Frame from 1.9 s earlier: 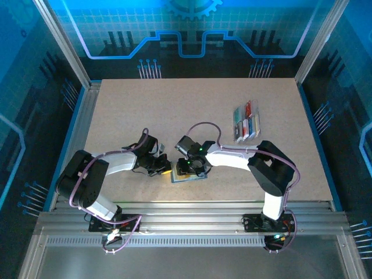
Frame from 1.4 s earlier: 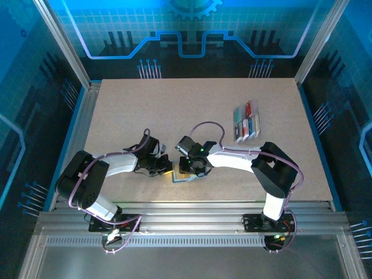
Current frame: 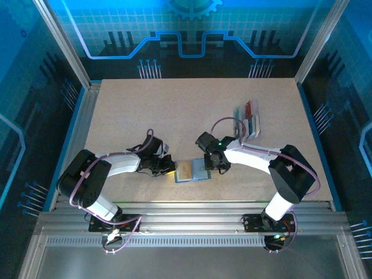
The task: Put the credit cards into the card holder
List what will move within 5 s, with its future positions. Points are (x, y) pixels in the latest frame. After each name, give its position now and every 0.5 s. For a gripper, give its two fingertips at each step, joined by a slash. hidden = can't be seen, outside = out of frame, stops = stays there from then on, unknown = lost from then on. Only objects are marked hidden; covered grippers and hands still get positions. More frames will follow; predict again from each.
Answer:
teal card holder: (192, 170) (192, 170) (190, 168) (187, 168) (184, 168) (183, 168) (183, 168) (182, 167) (204, 157) (207, 166) (205, 167)
robot's left gripper: (175, 170)/(175, 170) (175, 170)/(175, 170) (175, 171)/(176, 171) (177, 170)/(177, 170) (166, 173)/(168, 172) (158, 164)/(160, 163) (176, 165)/(177, 164) (174, 167)/(175, 167) (170, 165)/(174, 164) (163, 167)/(167, 165) (168, 164)/(174, 162)
robot's right gripper: (210, 165)/(220, 165) (201, 165)/(209, 166) (201, 160)/(203, 160) (186, 161)/(186, 162) (176, 163)/(178, 163) (168, 160)/(177, 160) (192, 157)/(200, 158) (184, 166)/(193, 167) (201, 160)/(201, 160) (209, 166)/(212, 163) (196, 154)/(206, 151)

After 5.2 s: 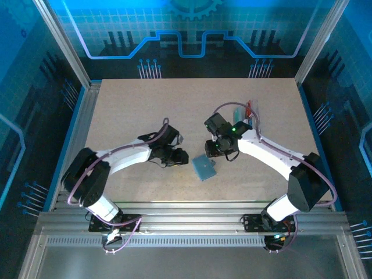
robot's left gripper: (181, 163)/(186, 162) (192, 164)/(197, 163) (193, 164)/(198, 163) (193, 164)/(198, 163) (193, 164)/(198, 163) (193, 164)/(198, 163) (193, 164)/(198, 163) (193, 164)/(198, 163) (193, 164)/(198, 164) (178, 149)/(190, 145) (128, 141)/(149, 137)
robot's right gripper: (210, 152)/(218, 151) (208, 161)/(215, 158) (213, 162)/(217, 160) (213, 161)/(213, 161) (207, 162)/(207, 162) (206, 164)/(206, 164) (206, 164)/(207, 164) (206, 165)/(206, 165) (205, 166)/(205, 166) (195, 157)/(208, 154) (233, 133)/(254, 135)

